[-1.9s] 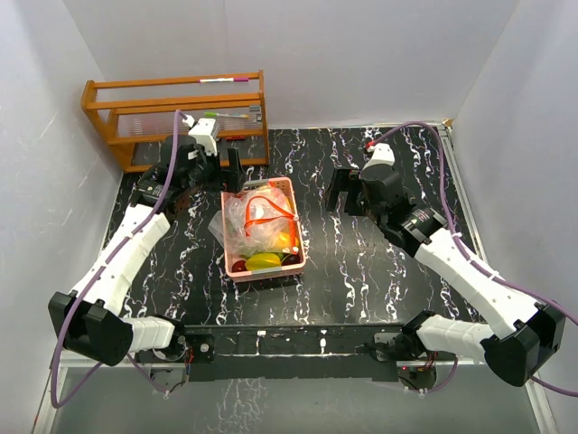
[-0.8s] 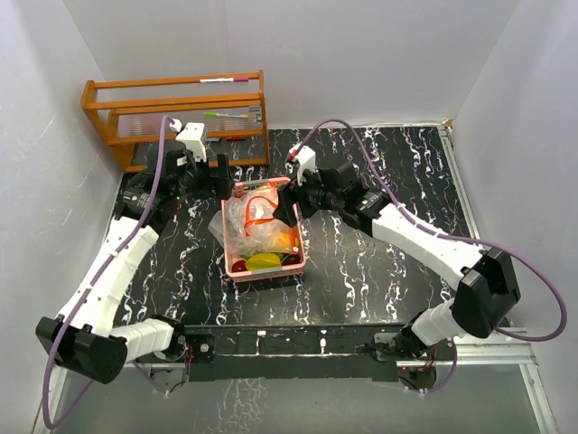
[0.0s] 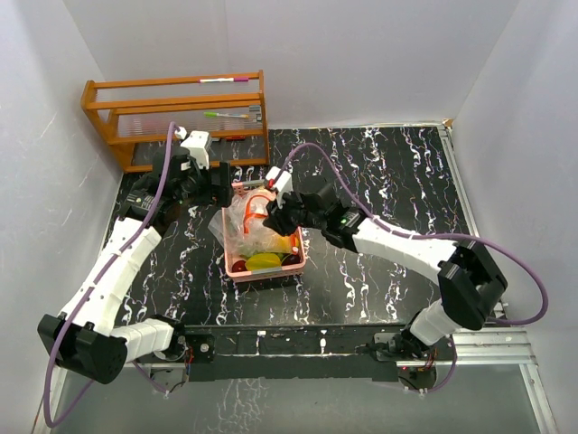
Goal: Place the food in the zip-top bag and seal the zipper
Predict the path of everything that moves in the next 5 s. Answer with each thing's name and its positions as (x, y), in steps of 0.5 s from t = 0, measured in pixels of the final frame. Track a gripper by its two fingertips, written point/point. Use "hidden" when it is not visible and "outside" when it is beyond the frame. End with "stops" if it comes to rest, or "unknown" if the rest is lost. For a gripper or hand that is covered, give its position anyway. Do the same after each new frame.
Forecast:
crumpled clear zip-top bag: (258, 220) (309, 212) (348, 215) (364, 234) (367, 235) (367, 235) (367, 235) (367, 235) (368, 237) stops
large clear zip-top bag: (255, 222) (255, 222) (255, 222) (255, 222) (255, 222) (254, 221) (257, 208) (304, 203) (341, 220) (344, 232) (344, 233)
robot's right gripper: (263, 222)/(267, 217) (304, 182)/(306, 180) (345, 217)/(349, 217) (310, 215)/(337, 207) (268, 237)/(290, 223) (257, 232)/(279, 218) (272, 219)/(274, 218) (318, 197)/(320, 197) (322, 234)/(350, 230) (335, 213)/(364, 216) (374, 207)/(403, 216)

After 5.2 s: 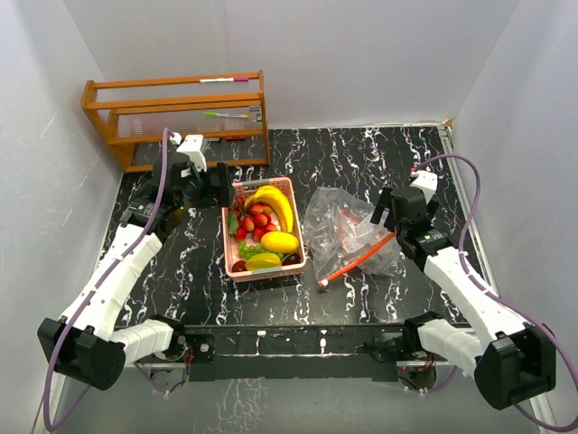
large clear zip-top bag: (344, 233) (343, 237) (341, 241) (340, 243) (358, 206) (363, 169) (359, 146) (352, 146) stops
robot's left gripper: (203, 190)/(234, 190) (206, 192)/(237, 193) (209, 192)/(240, 193) (213, 192)/(243, 192) (217, 190)/(247, 191) (248, 197)/(266, 194) (266, 183)/(275, 183) (304, 187)/(315, 188) (315, 178)/(323, 180) stops
robot's right gripper: (380, 210)/(410, 220) (370, 220)/(397, 228) (372, 227)/(381, 229) (353, 242)/(365, 243) (374, 207)/(376, 208) (388, 182)/(389, 184) (384, 165)/(383, 166) (378, 162)/(378, 164) stops

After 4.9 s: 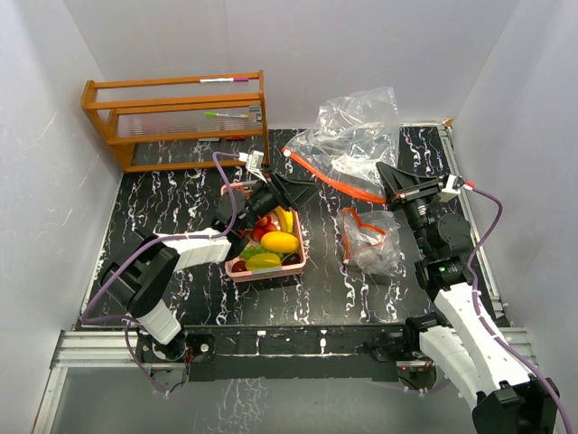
large clear zip-top bag: (350, 145) (352, 146) (354, 147) (351, 159) (343, 171) (313, 165) (308, 182) (306, 189) (305, 189) stops
robot's left gripper: (315, 183)/(321, 185) (316, 181)/(322, 183) (317, 176)/(323, 178) (326, 163)/(329, 164) (321, 170)/(321, 170) (296, 155)/(297, 155) (293, 183)/(293, 183) (292, 184)/(293, 184) (293, 182)/(293, 182) (292, 182)/(292, 182) (290, 191)/(290, 191)
robot's right gripper: (379, 162)/(378, 163) (378, 163)/(377, 164) (379, 165)/(378, 166) (374, 177)/(373, 178) (371, 188)/(372, 201) (366, 174)/(381, 177) (314, 190)/(330, 184) (288, 197)/(306, 190) (285, 201)/(303, 194) (293, 197)/(307, 194) (308, 190)/(311, 190)

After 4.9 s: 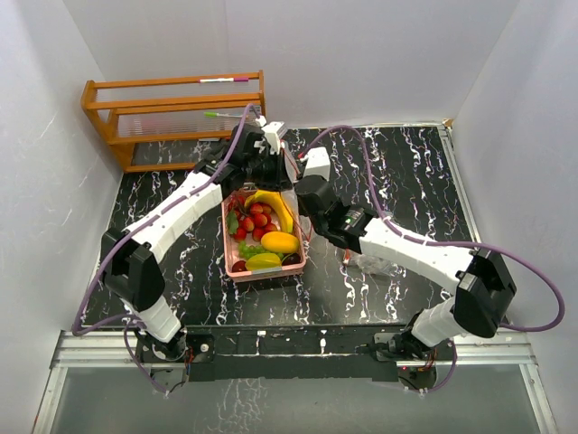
large clear zip-top bag: (302, 188) (298, 193) (307, 197) (313, 200) (315, 200) (303, 183) (257, 182) (211, 181) (183, 185) (179, 191) (179, 192)
robot's left gripper: (291, 187)/(292, 187) (274, 203)/(275, 203) (268, 200)/(281, 204) (293, 202)/(304, 204) (297, 209)/(298, 210) (272, 191)/(272, 191) (245, 177)/(246, 177) (185, 164)/(186, 164) (161, 180)/(162, 180) (155, 180)/(156, 180) (156, 182)/(156, 182)
robot's right gripper: (303, 192)/(308, 191) (343, 185)/(346, 185) (344, 188)/(346, 188) (334, 185)/(336, 185) (336, 182)/(338, 182) (342, 184)/(346, 185) (288, 198)/(309, 183) (285, 203)/(305, 191) (260, 207)/(279, 197) (240, 208)/(257, 198) (231, 204)/(242, 197)

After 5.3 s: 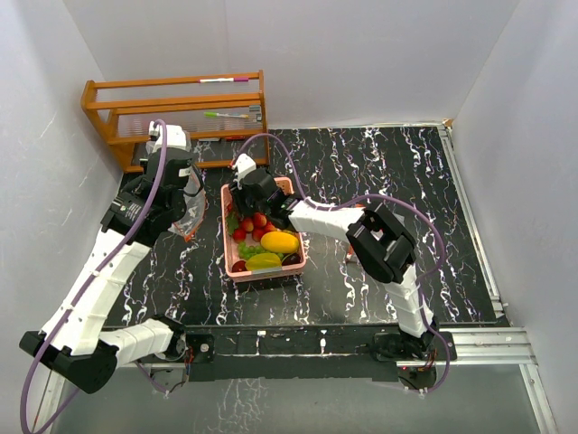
large clear zip-top bag: (179, 192) (182, 189) (198, 178) (225, 169) (250, 167) (254, 171) (265, 181) (272, 183) (274, 185) stops
bunch of red fruit with leaves: (250, 221) (247, 217) (254, 207) (263, 202) (260, 208) (258, 204) (272, 193) (278, 193) (280, 195) stops
yellow bananas: (274, 204) (272, 208) (265, 213) (261, 215) stops
robot's left gripper: (157, 182)/(157, 182) (157, 182)/(158, 182) (171, 172)/(172, 172) (211, 168)/(212, 168) (235, 173)/(236, 173) (244, 179)/(244, 179) (251, 197)/(252, 197) (268, 189)/(268, 189) stops
robot's right gripper: (234, 204)/(240, 200) (239, 201)/(242, 200) (248, 180)/(250, 178) (272, 170)/(275, 167) (261, 180)/(263, 177) (258, 174)/(261, 172) (284, 161)/(287, 160) (273, 172)/(277, 171) (272, 176)/(293, 169) (311, 199)/(331, 195) (305, 201)/(317, 198)

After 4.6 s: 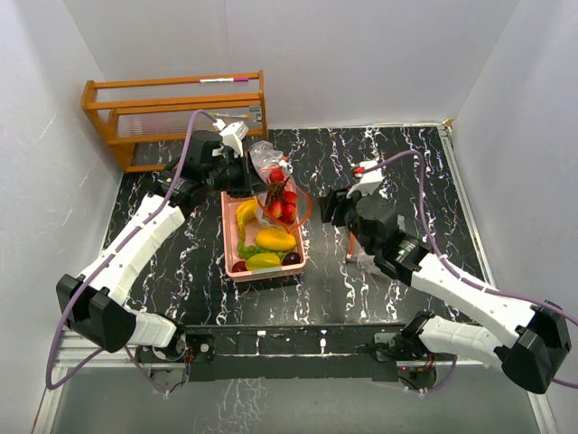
large clear zip-top bag: (277, 186) (277, 186) (277, 186) (275, 186) (275, 181) (268, 170) (259, 159) (243, 167) (226, 177) (213, 186) (222, 189)
bunch of red fruit with leaves: (281, 197) (281, 197) (281, 197) (280, 198) (281, 193) (266, 183) (252, 174) (233, 184) (215, 195) (200, 204) (210, 204)
pink plastic basket: (263, 229) (263, 229) (263, 229) (263, 229) (263, 229) (263, 229) (263, 229) (265, 229) (267, 229) (271, 230) (288, 234)
yellow bananas: (261, 215) (261, 215) (261, 215) (261, 215) (261, 215) (261, 215) (261, 215) (262, 215) (263, 215) (266, 215) (282, 216)
yellow-orange mango: (275, 240) (275, 240) (275, 240) (275, 240) (275, 240) (275, 240) (275, 240) (277, 239) (279, 239) (283, 239) (300, 237)
yellow-green starfruit: (263, 262) (263, 262) (263, 262) (263, 262) (263, 262) (263, 262) (263, 262) (265, 262) (267, 262) (271, 263) (286, 266)
green grapes: (255, 250) (255, 250) (255, 250) (255, 250) (255, 250) (255, 250) (255, 250) (257, 251) (259, 251) (263, 252) (278, 254)
dark red round fruit: (239, 267) (239, 267) (239, 267) (239, 267) (239, 267) (239, 267) (239, 267) (242, 267) (244, 268) (249, 269) (263, 272)
dark purple plum: (291, 259) (291, 259) (291, 259) (291, 259) (291, 259) (291, 259) (291, 259) (293, 259) (296, 258) (300, 259) (315, 265)
robot's left gripper: (268, 188)/(269, 188) (268, 188)/(268, 188) (267, 189)/(268, 189) (267, 189)/(267, 189) (264, 182)/(265, 182) (272, 156)/(273, 156) (243, 130)/(243, 130) (189, 132)/(190, 132) (176, 144)/(177, 144) (180, 151)/(181, 151) (192, 155)/(193, 155)
robot's right gripper: (318, 197)/(336, 195) (303, 206)/(314, 202) (299, 212)/(310, 209) (299, 207)/(311, 204) (302, 196)/(304, 196) (311, 157)/(314, 156) (301, 161)/(315, 157) (298, 197)/(317, 189) (291, 224)/(308, 220) (306, 231)/(309, 231) (331, 235)/(349, 234)

